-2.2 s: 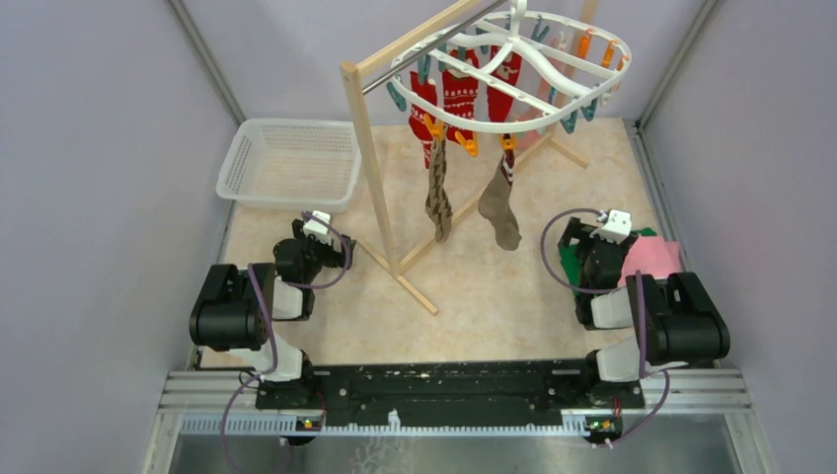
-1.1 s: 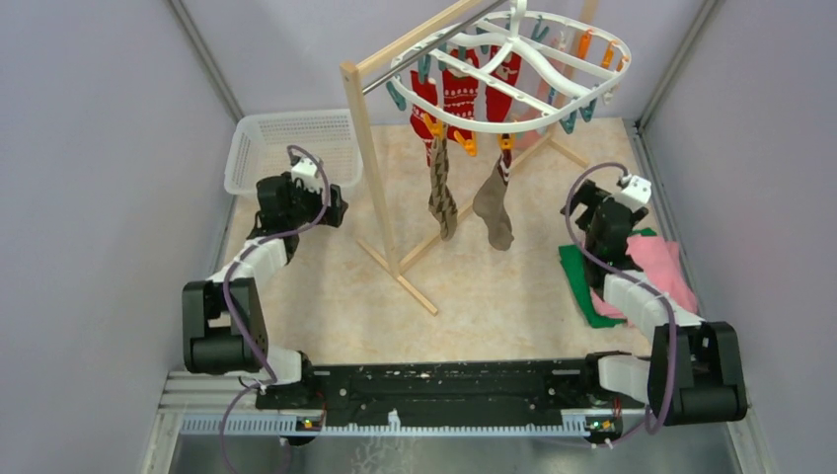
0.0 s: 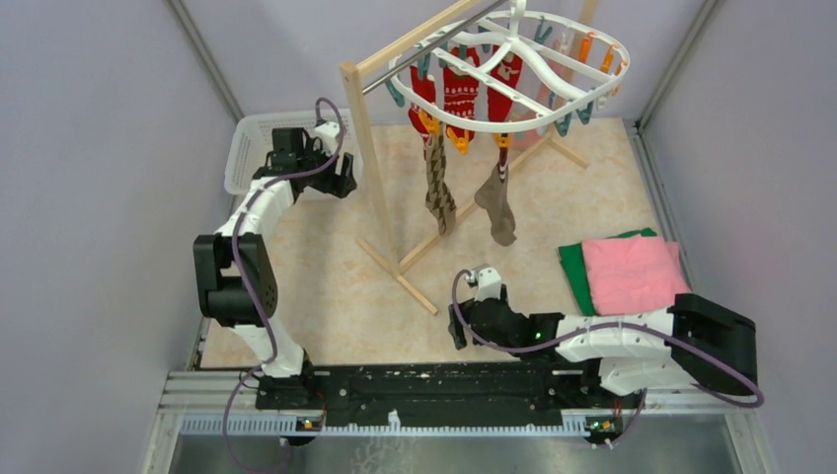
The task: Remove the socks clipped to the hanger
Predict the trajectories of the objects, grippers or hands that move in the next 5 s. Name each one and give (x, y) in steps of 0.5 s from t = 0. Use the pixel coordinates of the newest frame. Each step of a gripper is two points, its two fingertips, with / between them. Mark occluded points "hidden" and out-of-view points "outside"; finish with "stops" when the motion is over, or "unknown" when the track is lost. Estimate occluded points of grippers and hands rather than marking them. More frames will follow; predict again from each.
white plastic basket: (294, 155) (294, 155) (278, 169) (268, 204) (264, 213) (261, 218) (258, 223) (255, 224) (254, 226) (253, 229) (257, 235)
wooden rack: (468, 141) (468, 141) (468, 141) (468, 141) (466, 133) (463, 123) (460, 113) (449, 117) stops
white oval clip hanger: (510, 71) (509, 71) (510, 72) (510, 71) (512, 73) (513, 77) (515, 79) (491, 61) (490, 58) (493, 60) (500, 59)
brown sock with striped cuff: (496, 199) (494, 203) (503, 199) (498, 200) (496, 203) (495, 207) (494, 210) (491, 191) (522, 178) (560, 168) (594, 156)
brown argyle sock: (439, 186) (435, 188) (442, 189) (438, 187) (437, 190) (437, 192) (437, 195) (433, 181) (444, 179) (457, 180) (471, 201)
red patterned socks: (460, 98) (458, 99) (458, 98) (457, 99) (459, 100) (462, 100) (465, 100) (437, 83) (428, 79) (424, 79) (424, 106)
robot's left gripper: (333, 176)/(356, 186) (340, 176)/(356, 186) (344, 183)/(347, 186) (343, 198)/(347, 201) (333, 197)/(338, 200) (326, 213)/(331, 215) (321, 217)/(326, 219) (322, 227)/(327, 229) (326, 242)/(330, 244) (322, 256)/(327, 259) (308, 273)/(331, 288)
robot's right gripper: (450, 326)/(480, 313) (438, 330)/(466, 314) (427, 319)/(451, 303) (428, 324)/(446, 309) (418, 305)/(422, 302) (385, 282)/(387, 281) (370, 270)/(381, 267) (391, 286)/(402, 282) (405, 310)/(430, 297) (491, 256)/(518, 257) (541, 222)/(566, 232)

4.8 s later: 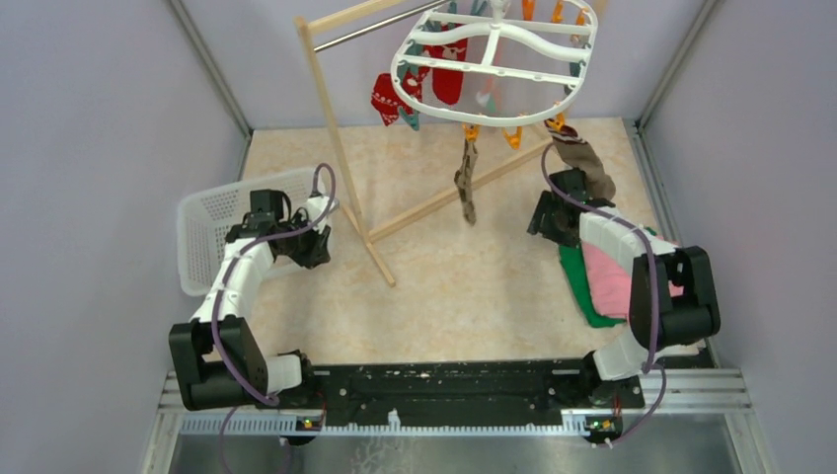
white oval clip hanger: (496, 60) (507, 59) (515, 61) (519, 63) (515, 62) (517, 56) (510, 57) stops
brown sock with striped cuff: (583, 161) (597, 147) (593, 137) (599, 136) (593, 123) (599, 128) (591, 119) (585, 115) (585, 115) (584, 116) (581, 123)
brown argyle sock: (466, 181) (498, 201) (546, 176) (570, 159) (554, 183) (571, 158) (559, 163) (551, 163) (551, 162) (554, 160) (547, 167)
red patterned socks: (421, 79) (428, 125) (433, 132) (438, 134) (441, 132) (438, 132) (435, 129) (430, 132) stops
robot's left gripper: (323, 257)/(328, 260) (301, 263)/(327, 281) (311, 213)/(339, 227) (342, 182)/(363, 193) (334, 196)/(363, 207) (341, 165)/(371, 176) (345, 163)/(350, 165) (345, 167)/(346, 167) (335, 163)/(371, 170) (339, 156)/(354, 160) (335, 160)/(345, 162)
robot's right gripper: (533, 233)/(557, 242) (538, 230)/(563, 240) (513, 269)/(539, 277) (486, 304)/(510, 305) (484, 314)/(510, 315) (485, 315)/(510, 316) (486, 313)/(508, 315) (486, 310)/(508, 311) stops

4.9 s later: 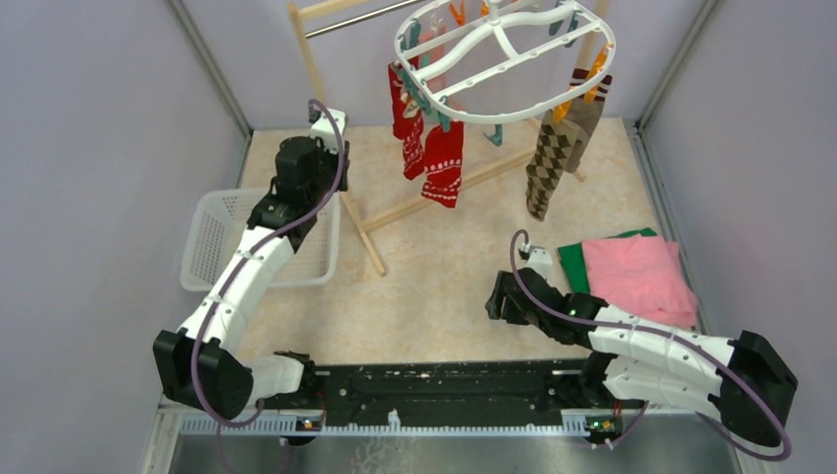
white plastic basket: (260, 238) (260, 238) (260, 238) (260, 238) (260, 238) (260, 238) (260, 238) (260, 238) (263, 239) (282, 244) (316, 256)
wooden rack: (445, 111) (441, 113) (448, 116) (453, 120) (482, 113) (486, 97) (488, 82) stops
white oval clip hanger: (505, 58) (501, 59) (513, 66) (515, 72) (546, 70) (536, 61) (524, 51) (516, 46) (514, 47) stops
brown sock with striped cuff: (582, 122) (577, 128) (590, 132) (590, 149) (631, 145) (609, 145) (593, 145) (556, 151) (567, 159) (526, 162) (540, 171)
brown argyle sock: (548, 166) (542, 169) (554, 176) (548, 189) (577, 188) (549, 178) (528, 171) (505, 177) (490, 173) (467, 173) (471, 173)
red patterned socks: (428, 132) (421, 134) (434, 136) (427, 144) (469, 140) (459, 124) (450, 107) (432, 103) (447, 95) (439, 92) (449, 85)
robot's left gripper: (336, 159)/(346, 162) (334, 161)/(344, 164) (339, 164)/(349, 168) (341, 167)/(350, 171) (358, 157)/(366, 162) (358, 130)/(366, 135) (348, 104)/(355, 106) (339, 163)/(370, 172) (319, 223)/(351, 238) (354, 260)/(373, 271) (388, 273)/(404, 291)
robot's right gripper: (488, 305)/(509, 307) (489, 303)/(509, 305) (492, 303)/(512, 306) (496, 303)/(516, 305) (498, 303)/(519, 306) (498, 301)/(519, 305) (488, 297)/(512, 300) (477, 305)/(502, 306) (468, 314)/(492, 312) (480, 317)/(505, 315) (478, 283)/(508, 281)

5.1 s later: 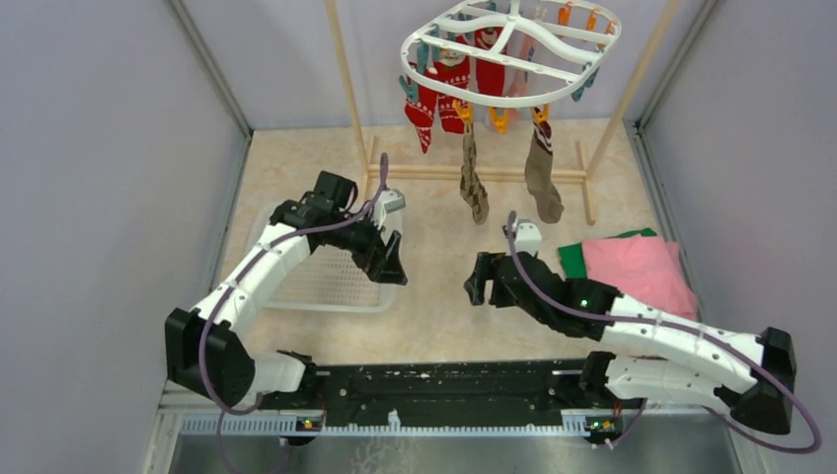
white plastic basket: (323, 258) (320, 256) (335, 261) (389, 278) (401, 281) stops
brown sock with striped cuff: (543, 173) (539, 174) (537, 173) (528, 169) (525, 169) (523, 167) (531, 171) (521, 177) (506, 174) (500, 177) (513, 172)
brown argyle sock: (472, 173) (465, 174) (462, 174) (455, 173) (464, 173) (462, 173) (469, 174) (461, 172) (449, 170) stops
robot's left gripper: (390, 261)/(406, 280) (351, 236)/(375, 261) (344, 233)/(371, 258) (353, 227)/(379, 251) (369, 216)/(392, 240) (383, 193)/(404, 217) (386, 196)/(405, 221) (388, 201)/(404, 227) (392, 203)/(406, 231) (396, 204)/(408, 231) (399, 205)/(411, 232)
robot's right gripper: (467, 283)/(497, 280) (386, 261)/(411, 255) (399, 266)/(413, 263) (466, 287)/(480, 285) (488, 290)/(510, 289) (525, 179)/(568, 178) (520, 174)/(553, 167) (508, 167)/(509, 167) (454, 198)/(454, 198) (443, 212)/(444, 212) (501, 185)/(534, 175)

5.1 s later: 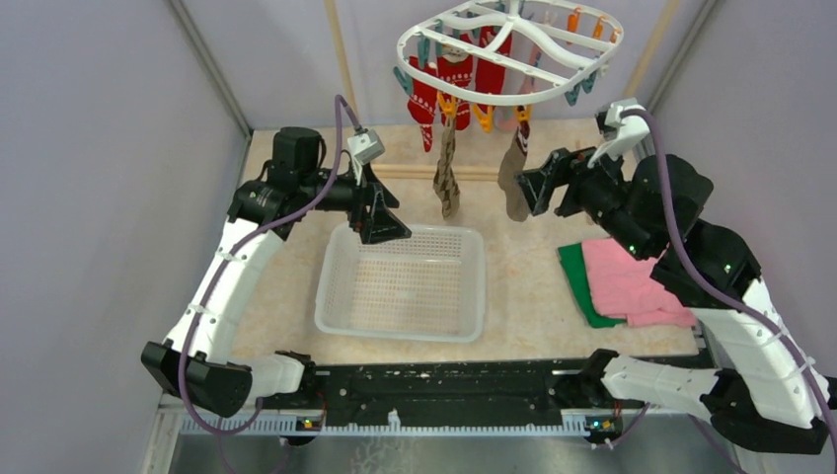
brown sock with striped cuff: (515, 172) (514, 172) (519, 169) (512, 172) (510, 173) (512, 172) (515, 173) (518, 172) (522, 170) (513, 168) (486, 176)
robot's left gripper: (400, 205)/(411, 232) (402, 198)/(414, 225) (423, 197)/(436, 224) (413, 203)/(428, 231) (404, 207)/(423, 234) (412, 202)/(428, 230) (422, 204)/(435, 231) (427, 203)/(438, 229) stops
robot's right gripper: (514, 172)/(551, 161) (500, 136)/(537, 125) (495, 129)/(530, 119) (493, 148)/(525, 139) (494, 149)/(524, 140) (504, 156)/(530, 149) (501, 168)/(523, 162) (497, 157)/(499, 157) (520, 190)/(552, 185) (511, 166)/(523, 163) (480, 168)/(481, 167)

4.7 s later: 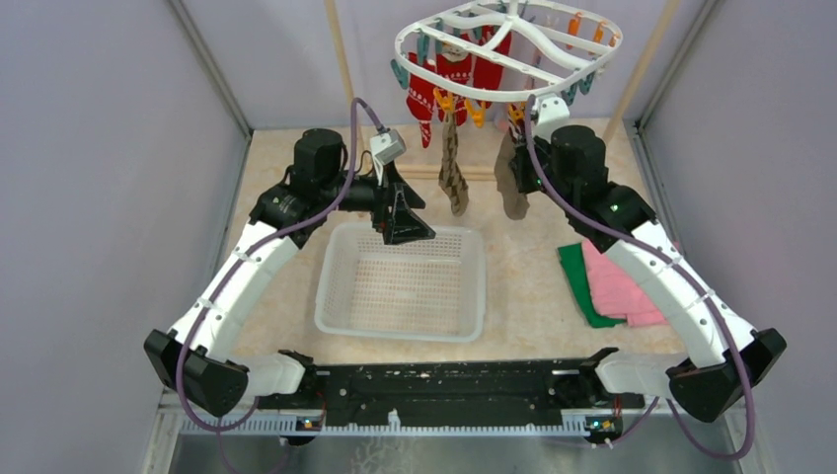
brown sock with striped cuff: (511, 170) (469, 179) (458, 179) (450, 178) (449, 179) (447, 177) (445, 178) (444, 180) (451, 185) stops
brown argyle sock: (451, 165) (425, 155) (425, 150) (419, 143) (416, 140) (414, 137) (411, 132) (409, 130) (417, 139) stops
red patterned socks: (456, 81) (468, 86) (470, 83) (473, 82) (473, 80) (472, 80) (472, 76) (474, 75) (479, 81) (470, 76) (477, 78)
robot's left gripper: (426, 206)/(435, 232) (431, 204)/(438, 229) (441, 198)/(449, 216) (447, 202)/(447, 202) (445, 202)/(445, 202) (445, 203)/(445, 203) (444, 201)/(444, 201) (447, 204)/(447, 204) (452, 211)/(452, 211) stops
robot's right gripper: (511, 161)/(511, 161) (464, 174)/(465, 173) (444, 183)/(445, 182) (444, 188)/(458, 183) (467, 131)/(497, 120) (451, 118)/(482, 108) (448, 109)/(478, 99) (455, 124)/(484, 117) (446, 141)/(478, 133) (458, 105)/(492, 101) (471, 113)/(502, 109)

